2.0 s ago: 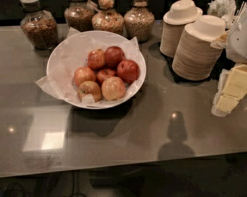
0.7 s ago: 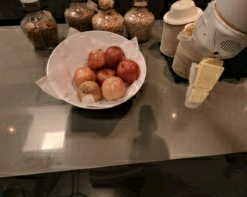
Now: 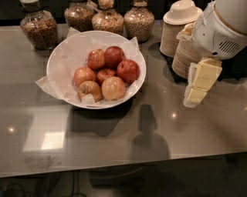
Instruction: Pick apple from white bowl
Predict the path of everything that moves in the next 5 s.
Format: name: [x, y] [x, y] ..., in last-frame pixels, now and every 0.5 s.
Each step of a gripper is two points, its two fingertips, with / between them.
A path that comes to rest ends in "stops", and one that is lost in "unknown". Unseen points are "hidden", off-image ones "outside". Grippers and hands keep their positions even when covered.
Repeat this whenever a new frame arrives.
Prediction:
robot gripper: [178, 37]/[188, 105] [151, 32]/[162, 99] [136, 34]/[146, 94] [127, 40]/[135, 89] [118, 46]/[123, 85] [111, 55]/[118, 90] [106, 61]/[113, 95] [103, 68]/[111, 100] [106, 67]/[113, 98] [109, 66]/[115, 97] [108, 68]/[115, 99]

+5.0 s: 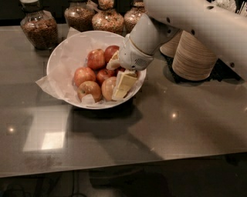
robot gripper: [108, 68]/[115, 99] [107, 68]/[114, 100] [107, 69]/[114, 101] [107, 65]/[116, 99] [109, 54]/[119, 94] [109, 40]/[121, 90] [109, 35]/[120, 85] [107, 46]/[117, 89] [104, 56]/[114, 94] [103, 61]/[113, 98] [101, 66]/[112, 101]

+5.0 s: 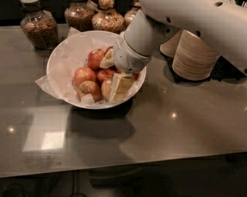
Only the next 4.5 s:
yellow-red apple: [113, 89] [113, 89] [113, 89] [113, 89] [112, 89] [112, 89] [112, 89] [112, 89] [112, 89] [110, 78]
small red apple: [107, 78] [107, 78] [107, 78] [107, 78] [106, 78] [106, 77] [106, 76] [106, 76] [107, 75] [115, 86]
robot gripper: [101, 66]/[112, 101] [103, 66]/[113, 100] [106, 65]/[115, 98] [104, 69]/[114, 101] [104, 70]/[113, 102] [104, 71]/[112, 101] [104, 71]/[112, 98] [104, 71]/[112, 98] [105, 76]/[112, 97] [102, 62]/[111, 88]

